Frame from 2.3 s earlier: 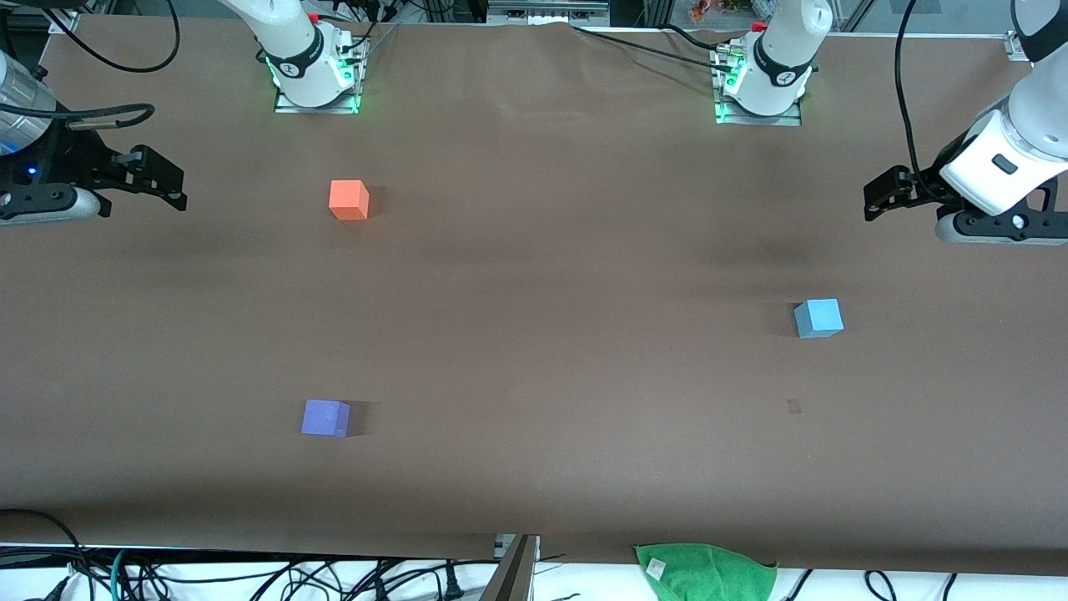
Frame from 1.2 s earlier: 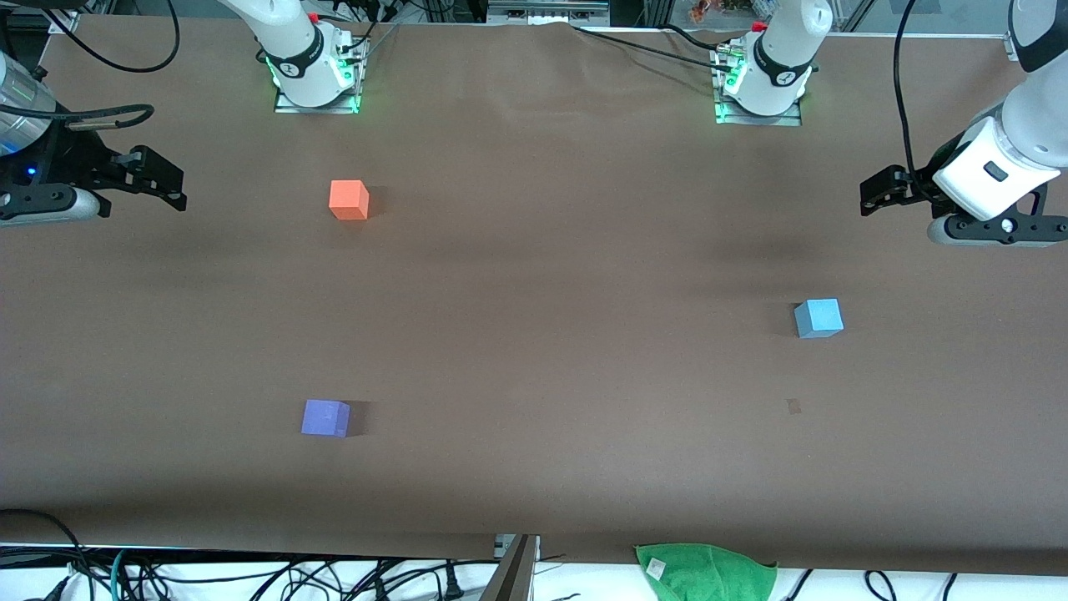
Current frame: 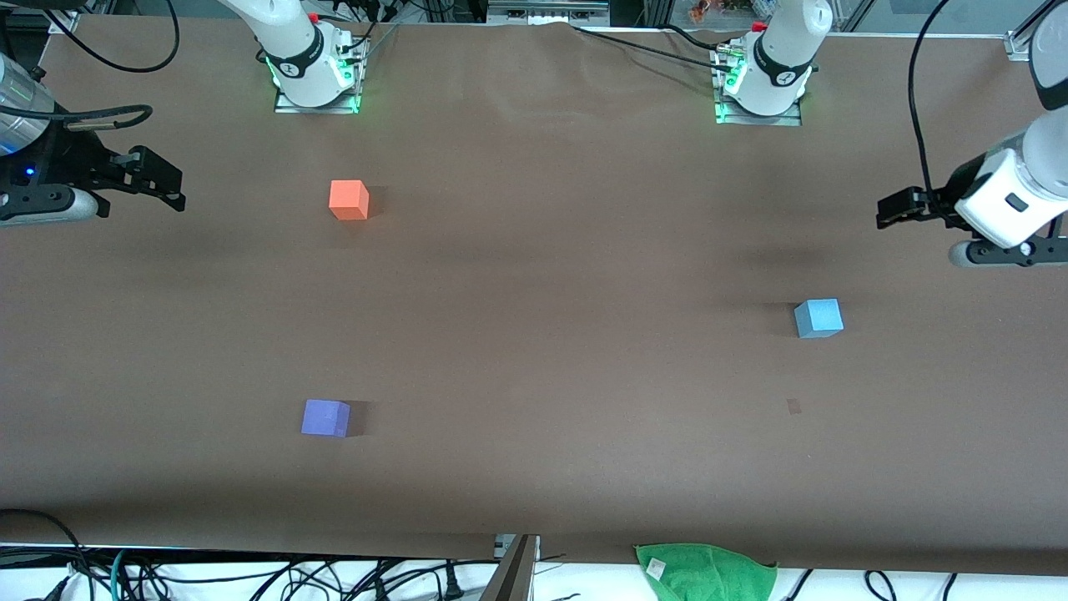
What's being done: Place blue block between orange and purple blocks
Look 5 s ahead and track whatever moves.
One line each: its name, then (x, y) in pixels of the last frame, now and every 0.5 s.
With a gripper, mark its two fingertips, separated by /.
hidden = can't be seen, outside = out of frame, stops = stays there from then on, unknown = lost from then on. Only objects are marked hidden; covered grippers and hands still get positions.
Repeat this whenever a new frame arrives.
light blue block: (818, 317) (818, 317) (818, 317) (818, 317) (818, 317) (818, 317) (788, 309) hidden hidden hidden (556, 284)
robot's left gripper: (881, 222)/(944, 221) (878, 280)/(937, 277) (858, 323)/(910, 321) (826, 312)/(872, 314) (804, 314)/(848, 318) (802, 319)/(827, 321) (788, 308)/(816, 314) (662, 279)/(691, 286) (556, 279)/(582, 283) (538, 278)/(571, 283) (552, 288)/(598, 292)
robot's right gripper: (111, 211)/(180, 206) (111, 211)/(180, 206) (112, 212)/(180, 206) (112, 212)/(181, 206) (112, 212)/(182, 206) (115, 212)/(184, 206) (114, 213)/(183, 207) (114, 213)/(183, 207) (130, 222)/(198, 215) (147, 239)/(211, 231) (168, 257)/(228, 245)

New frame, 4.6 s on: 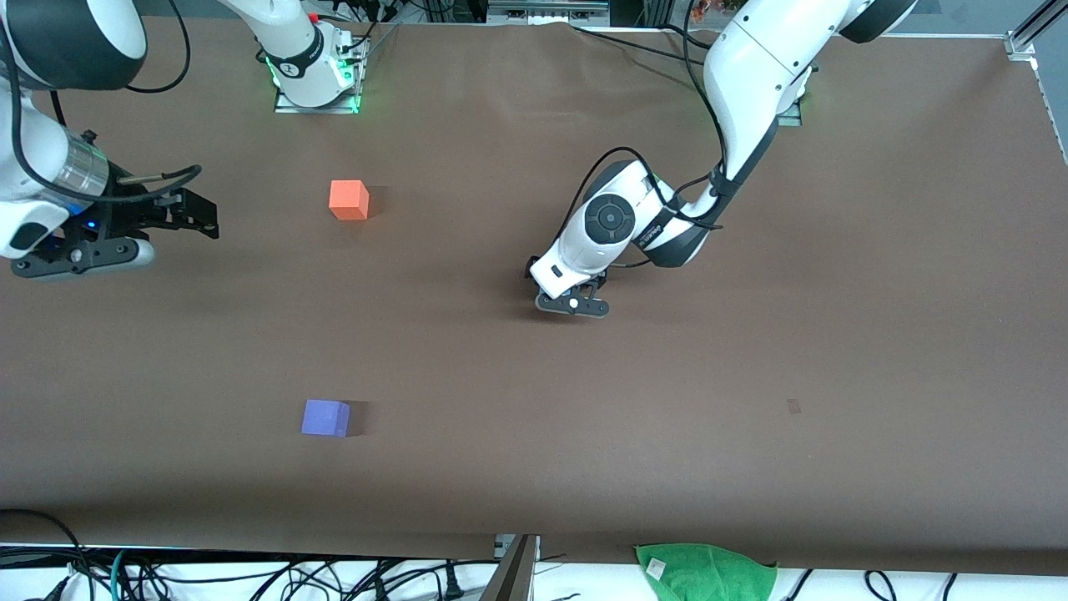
light blue block: hidden (556, 284) (556, 284) (556, 284) (556, 284) (556, 284) (511, 308) (451, 340) (383, 322) (347, 313) (341, 311)
robot's left gripper: (537, 280)/(575, 285) (569, 282)/(618, 285) (723, 250)/(781, 239) (855, 246)/(922, 249) (858, 229)/(924, 233) (857, 219)/(922, 223) stops
robot's right gripper: (151, 243)/(214, 233) (175, 263)/(234, 250) (274, 284)/(326, 280) (454, 280)/(502, 285) (511, 276)/(554, 284) (538, 275)/(578, 284) (537, 289)/(563, 294) (438, 331)/(465, 335) (336, 319)/(363, 318) (333, 312)/(359, 312) (324, 308)/(360, 309)

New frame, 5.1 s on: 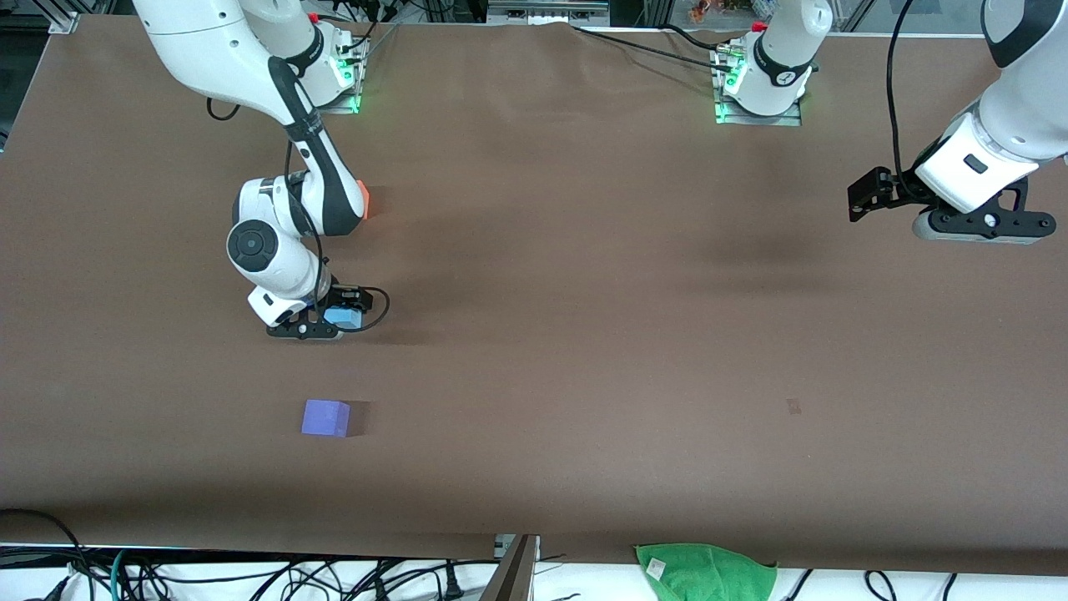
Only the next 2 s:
robot's right gripper: (320, 308)/(361, 309) (308, 314)/(355, 315) (252, 259)/(305, 260) (175, 223)/(232, 223) (168, 211)/(229, 207)

